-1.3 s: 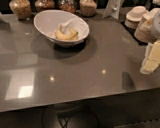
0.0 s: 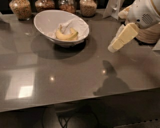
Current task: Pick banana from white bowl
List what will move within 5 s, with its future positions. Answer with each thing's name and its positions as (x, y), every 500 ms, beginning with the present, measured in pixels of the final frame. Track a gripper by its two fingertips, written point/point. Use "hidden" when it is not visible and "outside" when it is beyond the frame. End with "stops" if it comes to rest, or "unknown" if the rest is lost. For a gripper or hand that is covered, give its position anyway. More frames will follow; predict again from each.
robot gripper: (111, 49)/(120, 15) (101, 44)/(111, 16) (92, 38)/(103, 16) (85, 33)/(96, 16) (77, 28)/(88, 14) (67, 26)/(78, 12) (61, 26)/(72, 13) (58, 30)/(69, 16) (56, 33)/(67, 18) (57, 34)/(67, 20) (58, 36)/(67, 22)

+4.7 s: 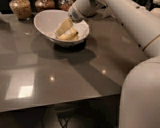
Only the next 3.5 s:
curved yellow banana: (66, 36) (66, 36) (66, 36) (66, 36) (66, 36) (68, 36) (69, 34) (69, 33)
robot gripper: (57, 35)/(67, 21) (58, 36)/(67, 23) (59, 38)/(67, 26) (60, 39)/(67, 28) (61, 41)/(67, 32) (64, 40)/(68, 33) (65, 39)/(69, 33) (66, 38)/(69, 32)

